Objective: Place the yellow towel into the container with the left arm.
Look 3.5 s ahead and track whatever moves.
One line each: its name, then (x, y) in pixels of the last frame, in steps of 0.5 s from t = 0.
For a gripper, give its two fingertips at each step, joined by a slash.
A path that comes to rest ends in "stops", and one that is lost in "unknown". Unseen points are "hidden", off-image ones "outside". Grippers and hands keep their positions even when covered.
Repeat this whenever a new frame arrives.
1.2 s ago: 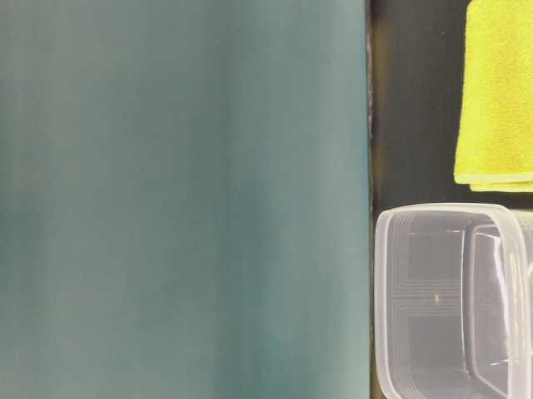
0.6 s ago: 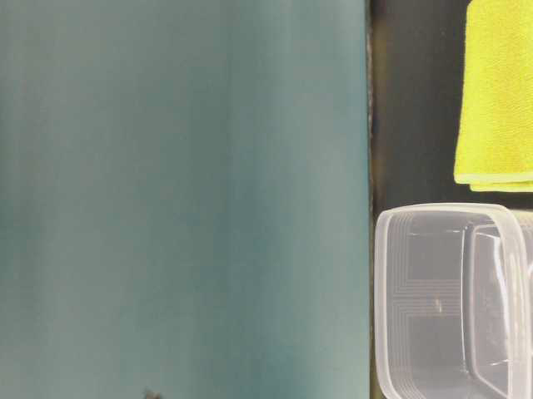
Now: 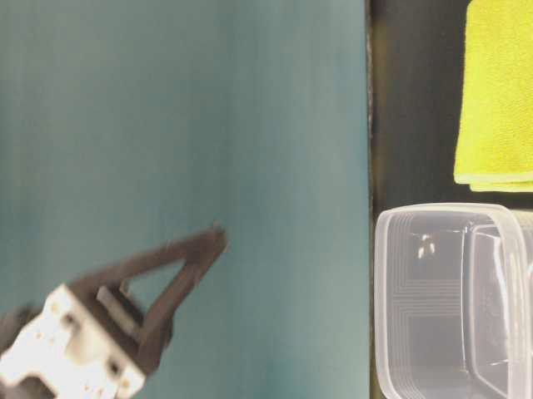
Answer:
yellow towel: (505, 93) (505, 94) (506, 94) (498, 93) (398, 133) (265, 229) (343, 270) (420, 311)
black robot gripper: (217, 229)/(225, 239) (338, 163)/(342, 172) (458, 96)/(460, 105) (518, 57)/(520, 63) (400, 117)/(407, 122) (249, 234)/(261, 243) (306, 267)/(329, 281) (364, 300)/(397, 319)

